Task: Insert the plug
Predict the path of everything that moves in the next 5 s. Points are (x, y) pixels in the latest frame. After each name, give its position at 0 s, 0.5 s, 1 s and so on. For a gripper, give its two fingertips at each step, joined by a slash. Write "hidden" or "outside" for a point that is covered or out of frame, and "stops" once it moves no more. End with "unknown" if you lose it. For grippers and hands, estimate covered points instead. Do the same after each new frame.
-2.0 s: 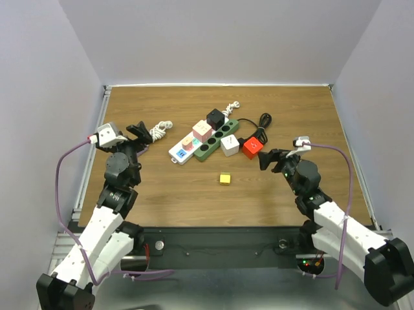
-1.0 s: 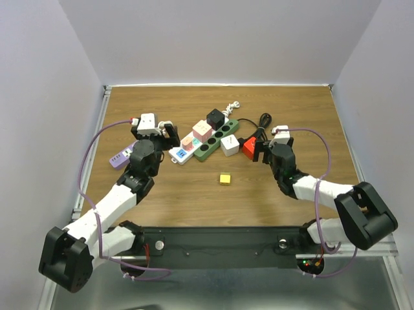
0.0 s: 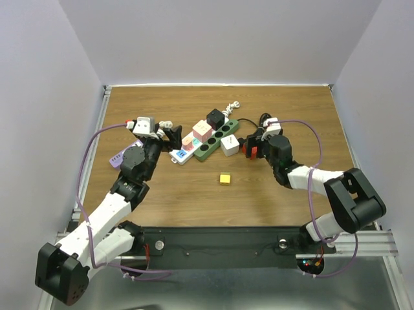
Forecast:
red cube plug adapter: (252, 147) (252, 148) (250, 149) (248, 148) (235, 141) (224, 165) (222, 162) (222, 163) stops
robot's left gripper: (158, 123)/(180, 125) (157, 124)/(179, 127) (157, 124)/(180, 127) (161, 124)/(182, 128) (182, 132)/(199, 146) (206, 150)/(214, 171) (218, 152)/(224, 173) (222, 153)/(228, 170) (221, 153)/(227, 170) (217, 149)/(224, 170) (220, 151)/(227, 170)
robot's right gripper: (246, 142)/(266, 138) (244, 144)/(264, 141) (242, 149)/(261, 145) (241, 150)/(254, 145) (230, 147)/(240, 137) (225, 172)/(223, 158) (224, 171)/(219, 156) stops

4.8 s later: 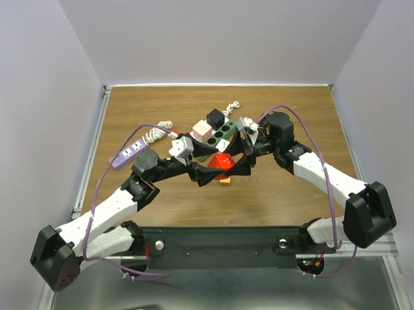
red cube plug adapter: (221, 166) (222, 165) (222, 165) (222, 163) (218, 155) (215, 146) (212, 143) (209, 147) (206, 151) (207, 151) (211, 151)
robot's left gripper: (218, 149)/(225, 170) (220, 152)/(228, 170) (223, 154)/(229, 170) (220, 153)/(227, 168) (209, 146)/(217, 158) (206, 138)/(214, 140) (204, 138)/(212, 132) (202, 146)/(211, 137) (198, 150)/(207, 140) (200, 150)/(209, 140) (204, 149)/(213, 140)
robot's right gripper: (224, 174)/(218, 159) (224, 174)/(219, 159) (225, 174)/(220, 159) (223, 169)/(221, 152) (225, 161)/(232, 141) (217, 171)/(228, 149) (209, 165)/(224, 145) (206, 163)/(219, 147) (204, 163)/(214, 148) (202, 161)/(213, 146) (204, 157)/(214, 145)

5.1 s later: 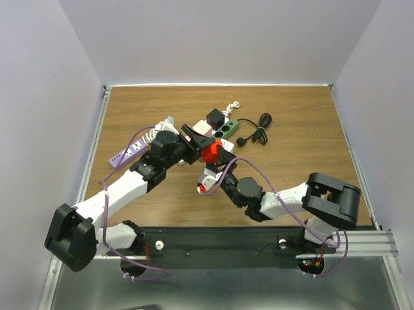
red cube plug adapter: (212, 151) (220, 150) (223, 150) (226, 143) (235, 119) (239, 111) (242, 118) (245, 119) (245, 119) (242, 119) (242, 120)
robot's left gripper: (206, 150)/(214, 140) (214, 146)/(222, 136) (215, 135)/(217, 134) (203, 125)/(204, 125) (184, 127)/(199, 128) (192, 133)/(207, 139) (200, 137)/(214, 142) (199, 141)/(212, 145) (200, 143)/(212, 146) (187, 147)/(201, 150) (150, 132)/(167, 127)
robot's right gripper: (206, 157)/(215, 146) (214, 155)/(225, 143) (216, 153)/(230, 141) (220, 149)/(233, 137) (228, 101)/(241, 92) (233, 112)/(241, 105) (237, 119)/(246, 113) (241, 120)/(250, 112) (241, 119)/(250, 112) (238, 120)/(247, 112) (236, 123)/(244, 115)

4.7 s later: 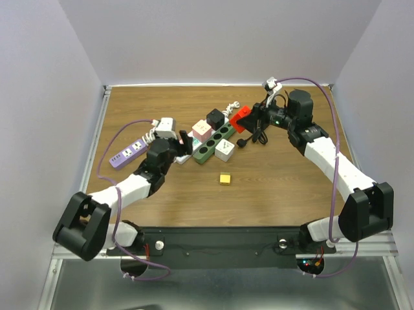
red cube plug adapter: (241, 119) (242, 120) (243, 121) (243, 121) (243, 122) (245, 121) (233, 124) (217, 127) (207, 129) (206, 130) (204, 131)
purple power strip: (129, 153) hidden hidden (129, 153) (136, 149) hidden hidden hidden (179, 138) (180, 139) (185, 145)
white power strip: (198, 139) (198, 139) (198, 139) (198, 139) (198, 139) (216, 143) (221, 144) stops
green power strip: (215, 142) (215, 142) (215, 142) (215, 142) (215, 142) (229, 151) (232, 152) stops
white cube adapter: (224, 150) (224, 150) (224, 150) (224, 150) (224, 150) (238, 158) (240, 160) stops
pink cube adapter: (202, 130) (202, 130) (202, 130) (202, 130) (202, 130) (222, 135) (227, 136) stops
black cube adapter: (215, 119) (215, 119) (215, 119) (215, 119) (215, 119) (232, 121) hidden hidden hidden hidden hidden
robot's left gripper: (173, 137)/(190, 137) (151, 125)/(168, 120) (149, 129)/(166, 125) (153, 130)/(160, 129) (165, 126)/(166, 126) (203, 125)/(205, 125) (205, 119)/(221, 116) (160, 115)/(177, 107) (158, 124)/(174, 116) (163, 131)/(179, 123) (175, 142)/(192, 138)
robot's right gripper: (236, 120)/(245, 112) (237, 126)/(245, 118) (238, 124)/(246, 115) (238, 124)/(246, 115) (238, 125)/(246, 116) (239, 125)/(248, 116) (227, 129)/(237, 121) (207, 127)/(217, 120) (201, 128)/(212, 121) (200, 130)/(211, 124) (198, 131)/(209, 125)

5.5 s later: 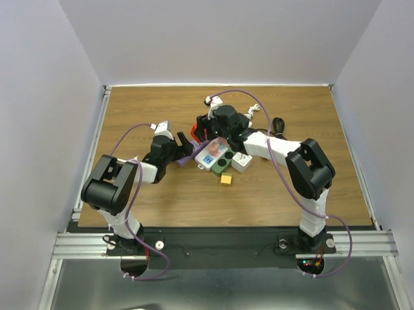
robot's right gripper: (195, 131)/(206, 125) (195, 133)/(207, 127) (195, 136)/(206, 129) (194, 139)/(205, 131) (193, 139)/(204, 132) (191, 138)/(202, 130) (193, 139)/(204, 131) (194, 140)/(206, 132) stops

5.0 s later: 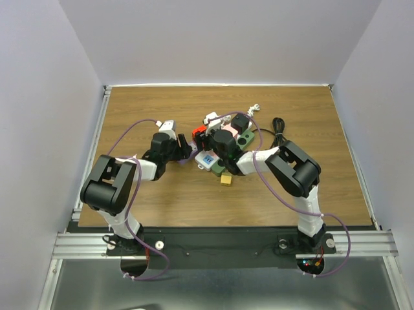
red cube plug adapter: (201, 136) (201, 135) (202, 135) (200, 137) (187, 143) (184, 141) stops
purple power strip: (193, 149) (193, 149) (193, 148) (190, 149) (179, 155) (177, 152) stops
white power strip: (223, 144) (223, 144) (223, 145) (221, 147) (211, 152) stops
pink cube adapter: (229, 134) (229, 134) (229, 135) (227, 137) (217, 142) stops
black cube adapter: (240, 123) (240, 123) (240, 123) (238, 126) (230, 131) stops
robot's left gripper: (178, 149)/(191, 148) (179, 148)/(191, 148) (177, 145)/(190, 144) (178, 143)/(189, 141) (175, 138)/(176, 137) (169, 150)/(172, 149) (171, 157)/(173, 156) (171, 152)/(172, 152) (166, 152)/(167, 152) stops
robot's right gripper: (194, 142)/(205, 136) (194, 142)/(205, 136) (195, 143)/(207, 138) (194, 143)/(207, 138) (181, 151)/(193, 145) (176, 146)/(189, 140) (175, 144)/(188, 138) (176, 145)/(188, 139) (176, 147)/(188, 141) stops

